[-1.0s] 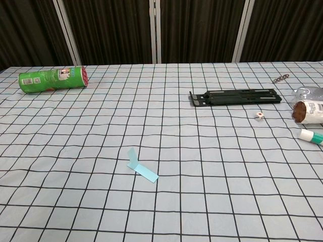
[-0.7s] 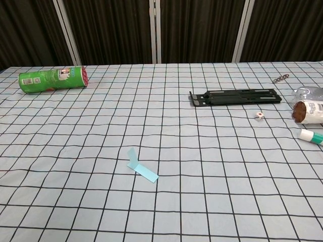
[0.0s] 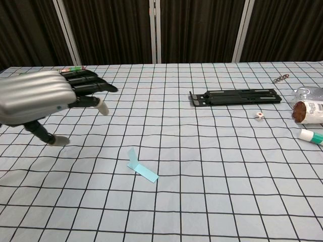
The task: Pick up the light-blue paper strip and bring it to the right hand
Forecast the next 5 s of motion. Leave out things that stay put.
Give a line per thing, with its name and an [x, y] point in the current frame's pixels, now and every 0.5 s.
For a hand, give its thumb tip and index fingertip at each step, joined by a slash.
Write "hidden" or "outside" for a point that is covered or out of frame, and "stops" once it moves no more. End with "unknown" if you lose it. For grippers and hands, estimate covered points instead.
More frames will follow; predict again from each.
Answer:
light-blue paper strip: [133, 158] [133, 159] [137, 160] [136, 159] [135, 159] [134, 158] [134, 152] [133, 115] [132, 80] [162, 74] [186, 68]
light-blue paper strip: [143, 172] [143, 172] [143, 172] [143, 172] [143, 172] [143, 169] [143, 165] [141, 131] [139, 95] [167, 92] [194, 85]
left robot hand: [68, 141]/[106, 113] [108, 150]/[131, 142] [120, 154]/[141, 149] [127, 152]/[146, 149] [127, 157]/[140, 154] [130, 155]/[134, 156] [132, 149]/[134, 150] [131, 110]/[133, 110] [129, 70]/[131, 70] [161, 63]/[163, 63] [184, 57]/[186, 57]
right robot hand: outside outside outside outside outside outside outside outside outside [253, 94]/[244, 70] [224, 95]/[220, 74]

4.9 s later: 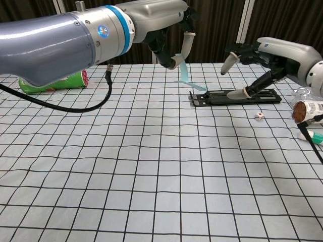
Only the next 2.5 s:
light-blue paper strip: [184, 69] [196, 66] [205, 61] [207, 64] [208, 58] [167, 21]
light-blue paper strip: [191, 85] [202, 83] [209, 79] [210, 83] [216, 85] [238, 110]
left robot hand: [182, 57]/[183, 57] [195, 54]/[196, 54] [204, 50]/[206, 50] [206, 53]/[208, 53] [207, 48]/[209, 47] [160, 7]/[163, 6]
right robot hand: [228, 95]/[223, 74] [210, 92]/[209, 75] [213, 87]/[212, 76] [213, 87]/[215, 83] [217, 91]/[219, 88] [239, 112]/[239, 108]

